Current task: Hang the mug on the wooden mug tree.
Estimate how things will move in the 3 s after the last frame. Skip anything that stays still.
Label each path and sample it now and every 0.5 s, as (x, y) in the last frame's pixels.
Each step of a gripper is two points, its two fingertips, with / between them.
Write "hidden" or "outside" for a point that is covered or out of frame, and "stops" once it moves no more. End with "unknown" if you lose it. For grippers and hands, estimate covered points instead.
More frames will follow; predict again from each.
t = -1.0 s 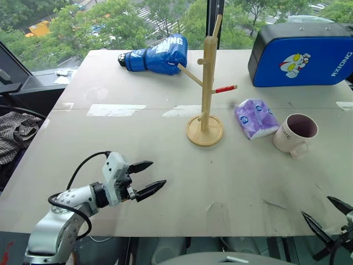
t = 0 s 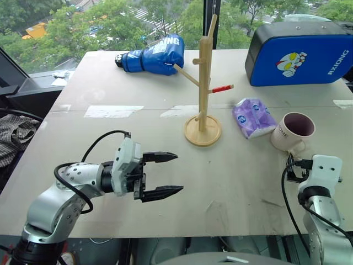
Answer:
pale pink mug: (293, 133) (292, 132) (286, 132) (277, 131) (249, 113) (226, 105) (212, 110)
left gripper: (178, 157)/(184, 187) (181, 162)/(189, 195) (173, 151)/(183, 181) (163, 135)/(176, 161) (152, 135)/(164, 159) (137, 142)/(148, 169) (124, 148)/(135, 176)
right gripper: (291, 153)/(316, 156) (302, 147)/(311, 148) (302, 136)/(307, 134) (293, 125)/(297, 121) (264, 99)/(266, 95) (239, 87)/(240, 82) (223, 95)/(224, 90)

